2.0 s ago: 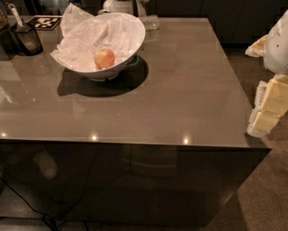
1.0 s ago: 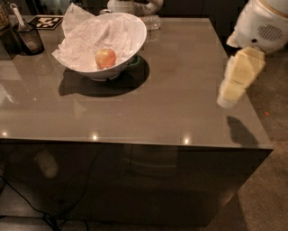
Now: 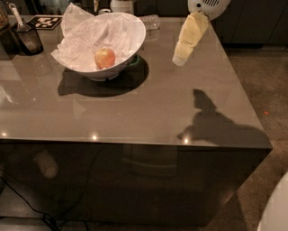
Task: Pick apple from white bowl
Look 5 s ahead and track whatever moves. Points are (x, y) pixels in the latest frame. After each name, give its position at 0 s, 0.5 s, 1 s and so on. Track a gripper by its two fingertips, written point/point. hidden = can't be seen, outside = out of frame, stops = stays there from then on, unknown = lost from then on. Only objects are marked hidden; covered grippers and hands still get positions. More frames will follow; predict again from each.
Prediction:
robot gripper with yellow fingers: (178, 63)/(184, 42) (155, 54)/(160, 33) (138, 46)/(143, 27) (125, 40)/(128, 22) (115, 40)/(118, 23) (108, 45)/(111, 29) (101, 52)/(105, 36) (100, 56)/(103, 40) (101, 60)/(105, 45) (101, 64)/(105, 48) (101, 67)/(104, 51)

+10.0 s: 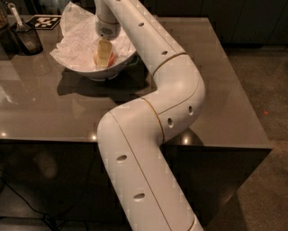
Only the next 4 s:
red-yellow apple: (104, 59) (104, 59) (104, 59) (104, 59) (104, 59) (104, 59) (104, 59) (102, 46) (98, 32)
robot gripper with yellow fingers: (102, 68)/(104, 53) (102, 68)/(104, 53) (101, 69)/(104, 54) (100, 71)/(104, 56) (101, 70)/(104, 56) (101, 69)/(104, 56) (101, 69)/(104, 56) (98, 59)/(102, 46) (92, 45)/(97, 33)

